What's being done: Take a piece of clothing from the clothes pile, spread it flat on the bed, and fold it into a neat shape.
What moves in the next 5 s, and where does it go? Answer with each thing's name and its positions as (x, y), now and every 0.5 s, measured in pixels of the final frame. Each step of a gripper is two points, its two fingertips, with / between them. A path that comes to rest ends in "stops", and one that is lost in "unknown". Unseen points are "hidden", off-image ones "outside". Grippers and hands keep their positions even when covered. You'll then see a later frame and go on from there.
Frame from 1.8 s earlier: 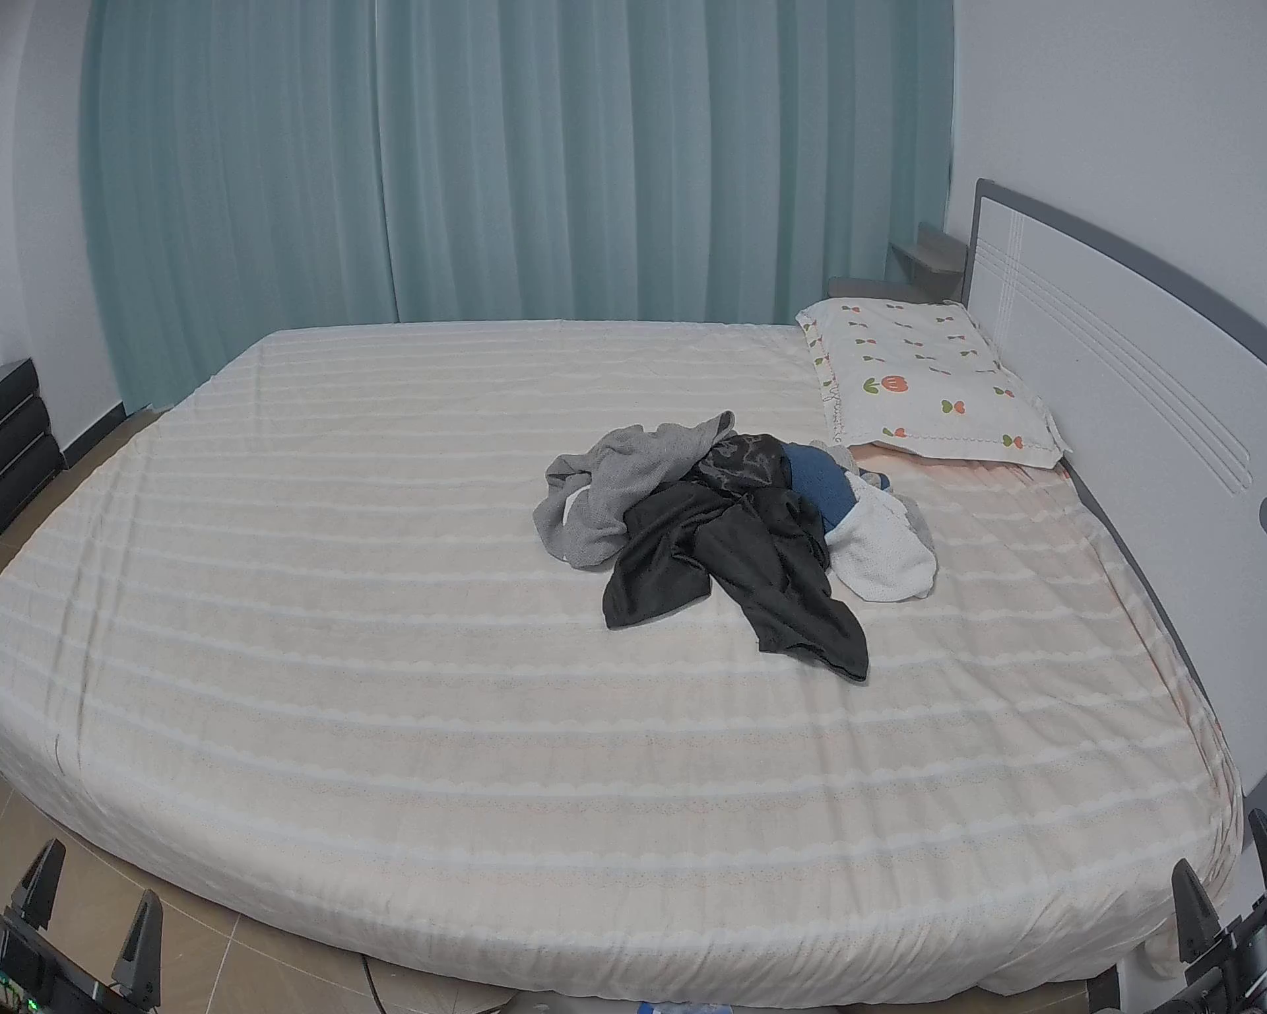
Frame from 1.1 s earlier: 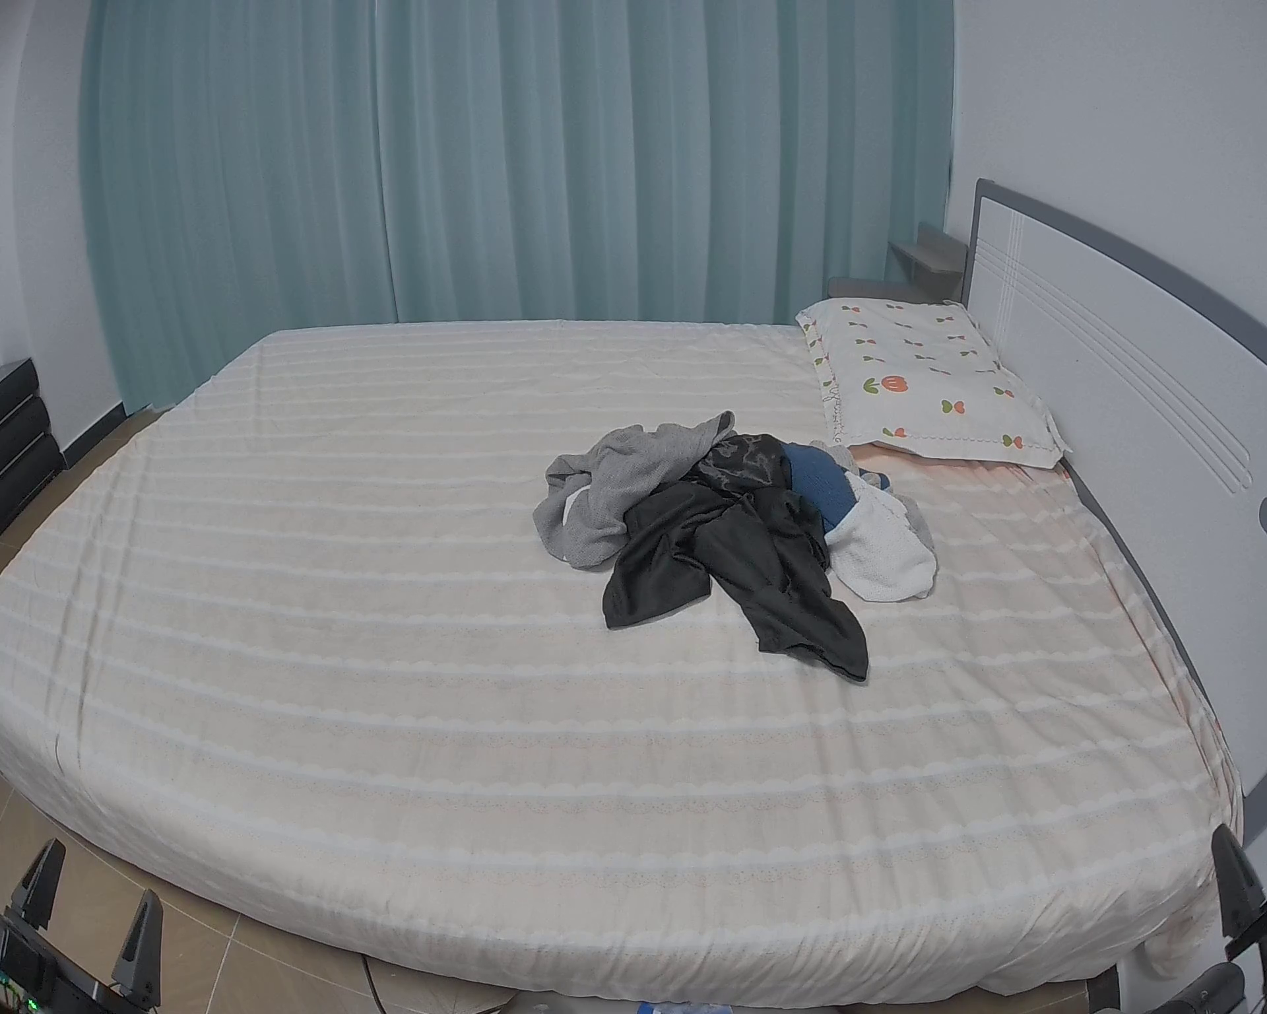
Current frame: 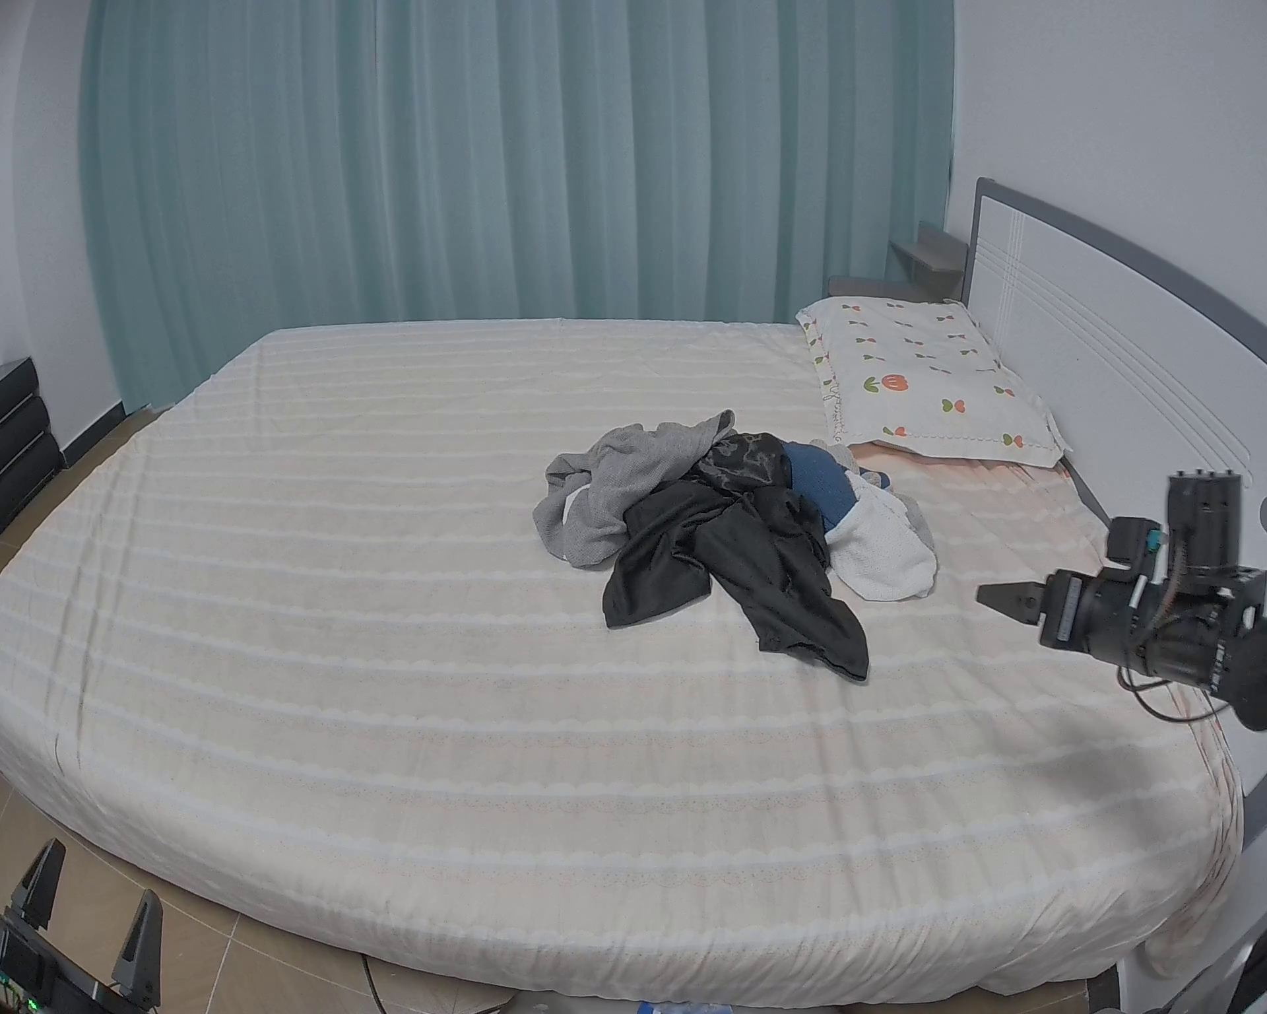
black T-shirt: (737, 564) (737, 564) (737, 564) (737, 562) (742, 570) (752, 559) (812, 574) (822, 574) (828, 577) (829, 576) (830, 561)
robot's left gripper: (63, 844)/(153, 894) (63, 844)/(152, 894) (63, 844)/(153, 894) (63, 844)/(152, 894) (63, 844)/(153, 894) (63, 844)/(153, 894) (64, 844)/(155, 896) (36, 776)/(108, 832) (190, 769)/(276, 813) (379, 753)/(479, 775) (542, 701)/(641, 714)
robot's right gripper: (975, 582)/(1048, 599) (844, 575)/(912, 599) (793, 615)/(858, 640) (826, 622)/(830, 624) (825, 635)/(829, 639) (870, 489)/(873, 494) (908, 380)/(910, 385) (923, 369)/(925, 375) (926, 382)/(927, 387) (924, 377)/(925, 382) (921, 348)/(923, 354)

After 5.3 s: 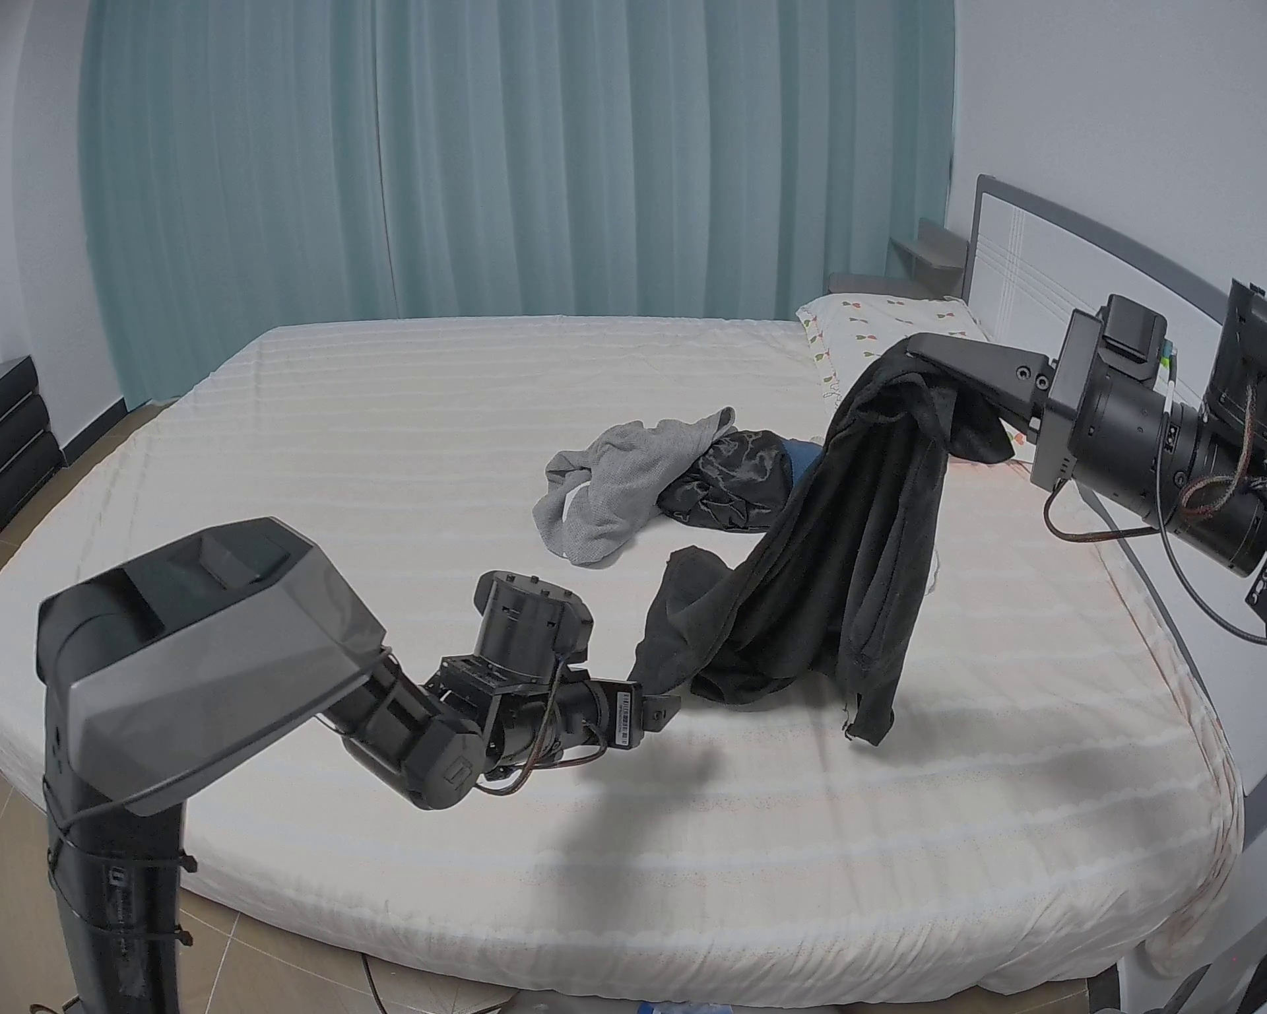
black T-shirt: (833, 551) (833, 555) (826, 574) (817, 594) (794, 597) (761, 588) (746, 649) (733, 653) (732, 641) (740, 634) (763, 632)
robot's left gripper: (581, 689)/(675, 699) (608, 670)/(690, 675) (640, 676)/(644, 676) (595, 630)/(600, 629) (528, 497)/(534, 494) (489, 491)/(493, 487) (538, 616)/(542, 612) (533, 655)/(537, 651) (535, 649)/(539, 645) (531, 636)/(535, 632) (527, 629)/(531, 625)
robot's right gripper: (923, 328)/(924, 334) (921, 336)/(922, 342) (919, 348)/(921, 354) (921, 385)/(923, 390) (925, 255)/(927, 260) (893, 337)/(895, 343) (828, 490)/(830, 494) (830, 518)/(831, 523) (831, 523)/(834, 528) (841, 507)/(844, 511) (848, 498)/(851, 502)

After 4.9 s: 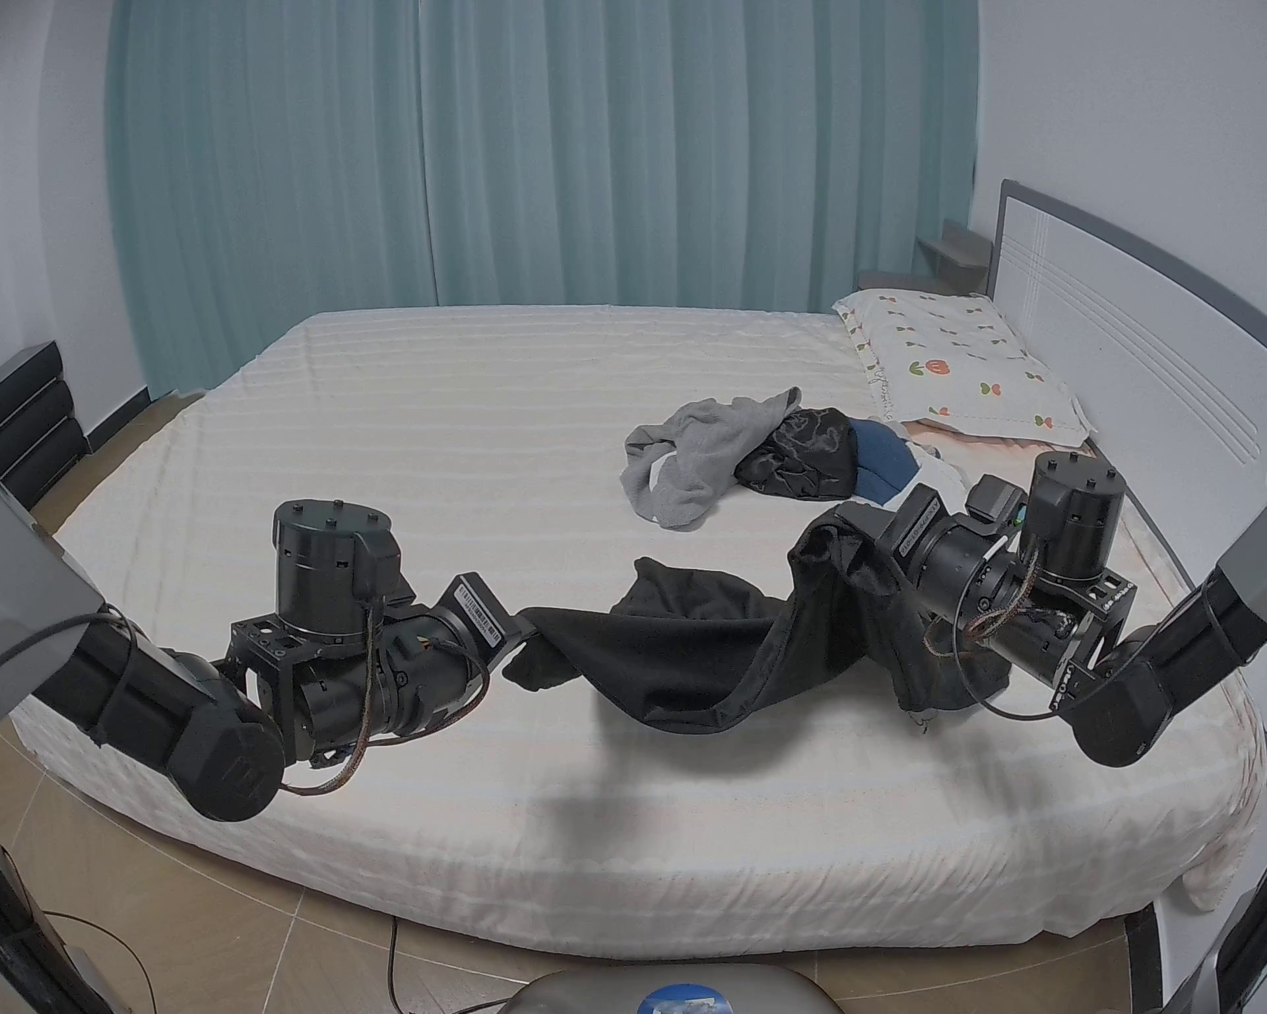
black T-shirt: (760, 632) (774, 632) (780, 630) (782, 631) (787, 628) (794, 624) (802, 627) (821, 580) (762, 511) (756, 549) (754, 600)
robot's left gripper: (527, 631)/(531, 627) (518, 619)/(522, 615) (510, 610)/(514, 605) (509, 608)/(513, 603) (500, 599)/(503, 594) (495, 603)/(499, 598) (499, 634)/(503, 630) (455, 572)/(460, 567) (428, 360)/(433, 353) (460, 392)/(464, 387) (488, 398)/(492, 393)
robot's right gripper: (848, 498)/(851, 503) (847, 496)/(850, 500) (847, 486)/(850, 491) (842, 489)/(845, 494) (847, 469)/(850, 474) (885, 468)/(888, 473) (938, 490)/(941, 494) (1070, 382)/(1071, 389) (1092, 170)/(1094, 177) (990, 222)/(993, 228) (962, 251)/(965, 256)

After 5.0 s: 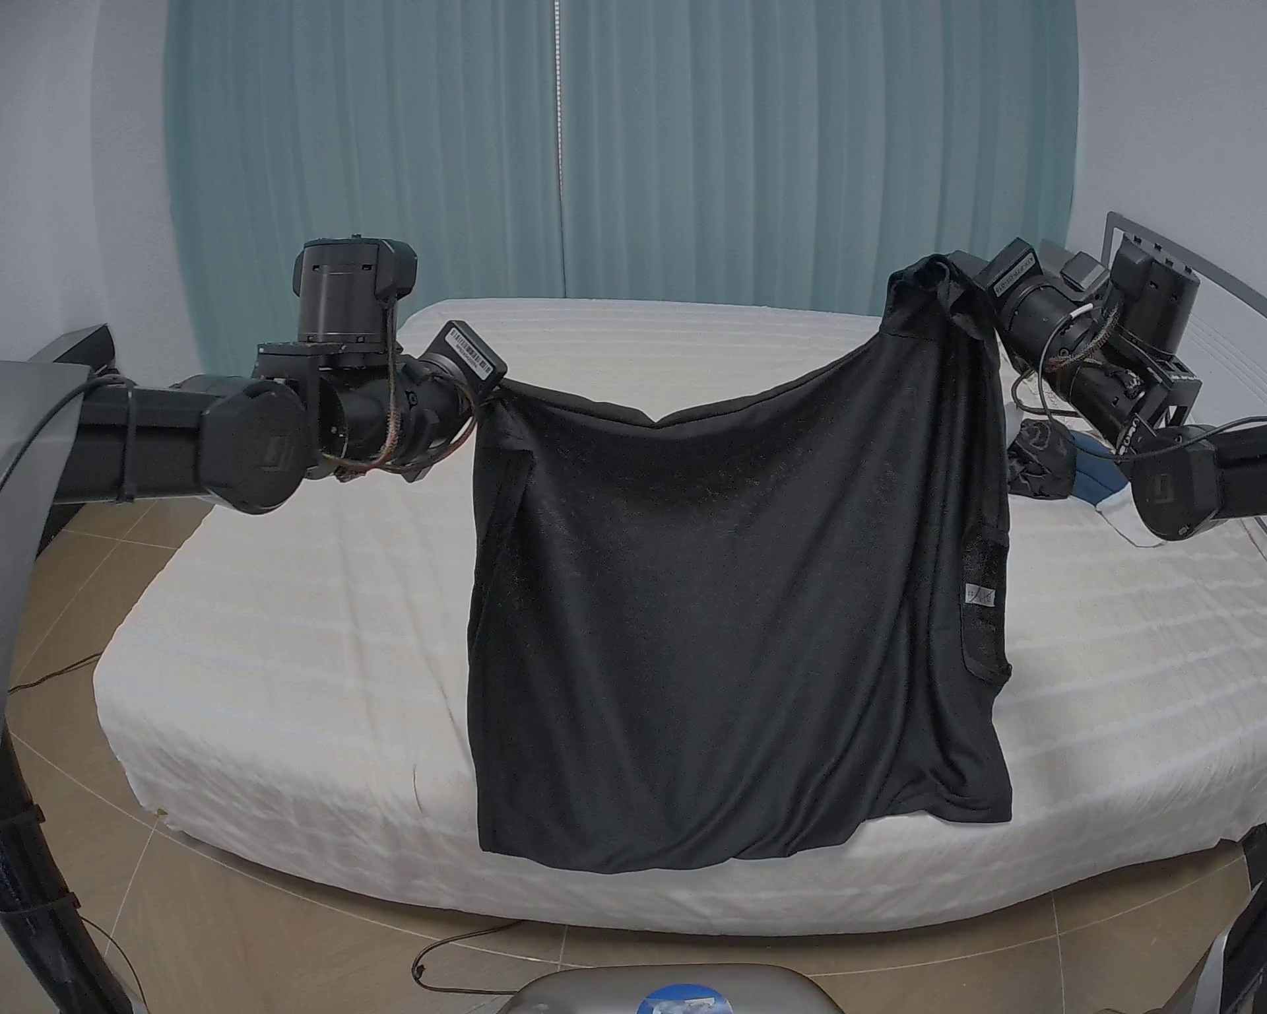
black T-shirt: (754, 600) (748, 651) (742, 703) (738, 730) (736, 745) (733, 750) (732, 753) (733, 752) (739, 747) (749, 743) (750, 743)
robot's left gripper: (488, 398)/(492, 393) (517, 425)/(520, 421) (530, 510)/(533, 506) (537, 567)/(540, 564) (512, 603)/(567, 549) (467, 608)/(519, 547) (458, 653)/(500, 578) (443, 657)/(479, 578) stops
robot's right gripper: (962, 251)/(965, 256) (940, 310)/(943, 314) (918, 409)/(921, 413) (894, 486)/(897, 489) (856, 510)/(895, 549) (894, 486)/(937, 535) (876, 547)/(925, 584) (903, 588)/(906, 590) (948, 558)/(951, 560) (960, 534)/(963, 536) (940, 530)/(974, 557)

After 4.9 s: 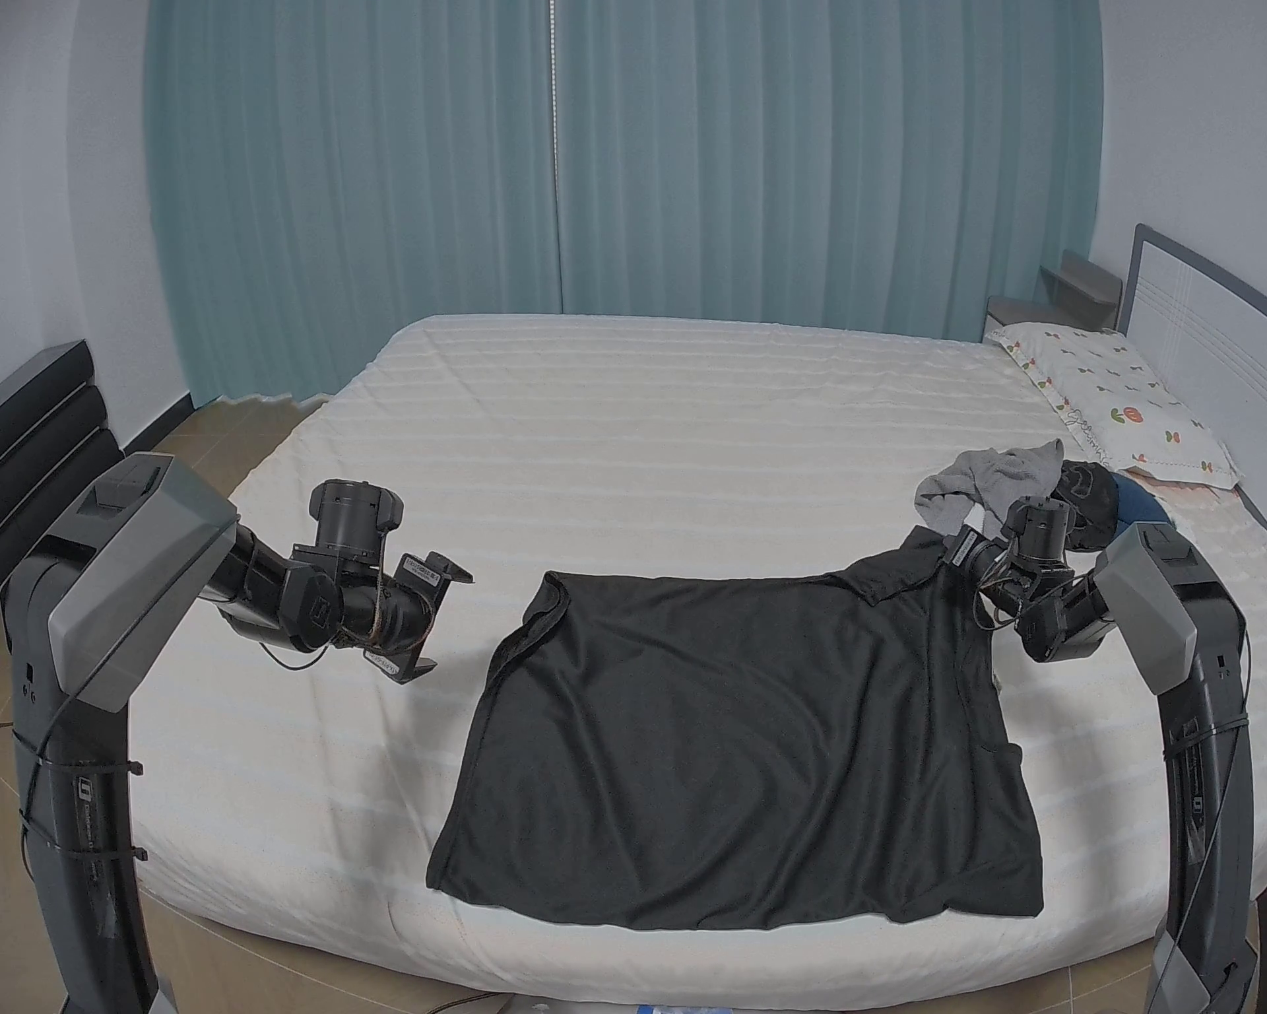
black T-shirt: (750, 743) (750, 745) (750, 745) (749, 743) (747, 741) (745, 740) (736, 736) (729, 733) (729, 733) (729, 717) (729, 685)
robot's left gripper: (435, 662)/(470, 583) (447, 629)/(485, 551) (504, 586)/(555, 520) (525, 603)/(582, 550) (521, 615)/(578, 572) (519, 588)/(522, 585) (470, 568)/(474, 565) (440, 587)/(493, 536) (422, 619)/(474, 557) (426, 715)/(481, 643) (434, 756)/(484, 677)
robot's right gripper: (951, 532)/(967, 544) (946, 529)/(986, 576) (957, 543)/(986, 604) (949, 559)/(975, 623) (948, 562)/(974, 626) (947, 569)/(973, 632) (946, 574)/(972, 637) (956, 571)/(981, 634) (960, 577)/(993, 636) (971, 621)/(1008, 677) (970, 641)/(1008, 696)

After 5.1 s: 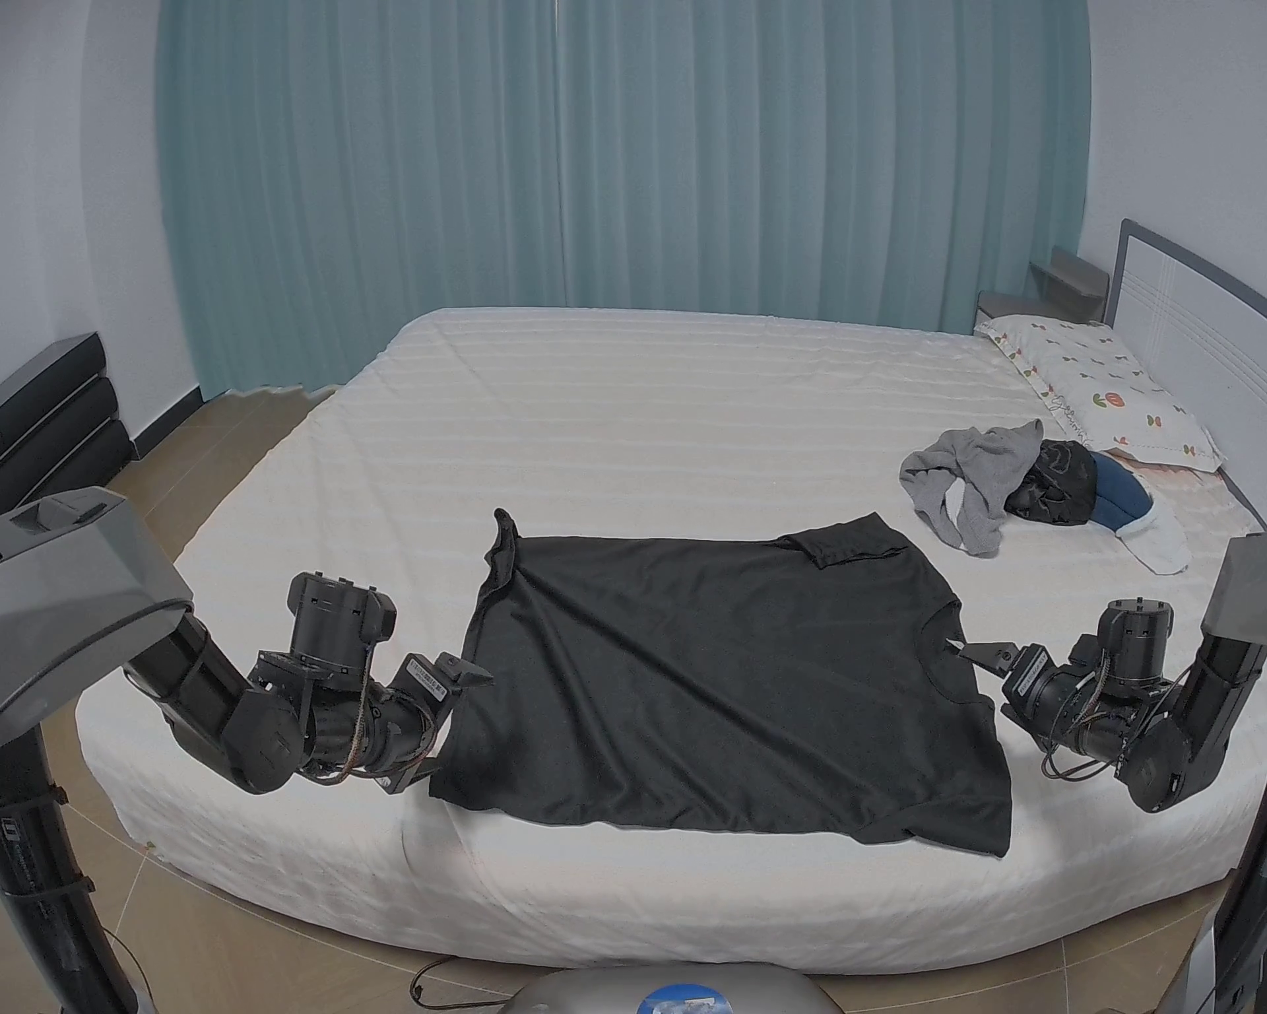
black T-shirt: (729, 679) (715, 679) (699, 685) (699, 685) (699, 685) (699, 685) (699, 684) (698, 674) (697, 652) (697, 642) (697, 642)
robot's left gripper: (440, 763)/(489, 683) (439, 773)/(489, 693) (407, 781)/(465, 709) (389, 794)/(445, 726) (396, 785)/(436, 743) (407, 760)/(410, 756) (404, 752)/(407, 748) (384, 724)/(387, 719) (380, 699)/(383, 694) stops
robot's right gripper: (967, 644)/(1006, 699) (963, 650)/(1002, 704) (959, 657)/(1000, 711) (958, 661)/(999, 714) (951, 673)/(994, 724) (933, 700)/(977, 748) (935, 724)/(969, 755) (950, 673)/(953, 675) (933, 600)/(935, 603) (911, 588)/(914, 591) (917, 570)/(956, 618)

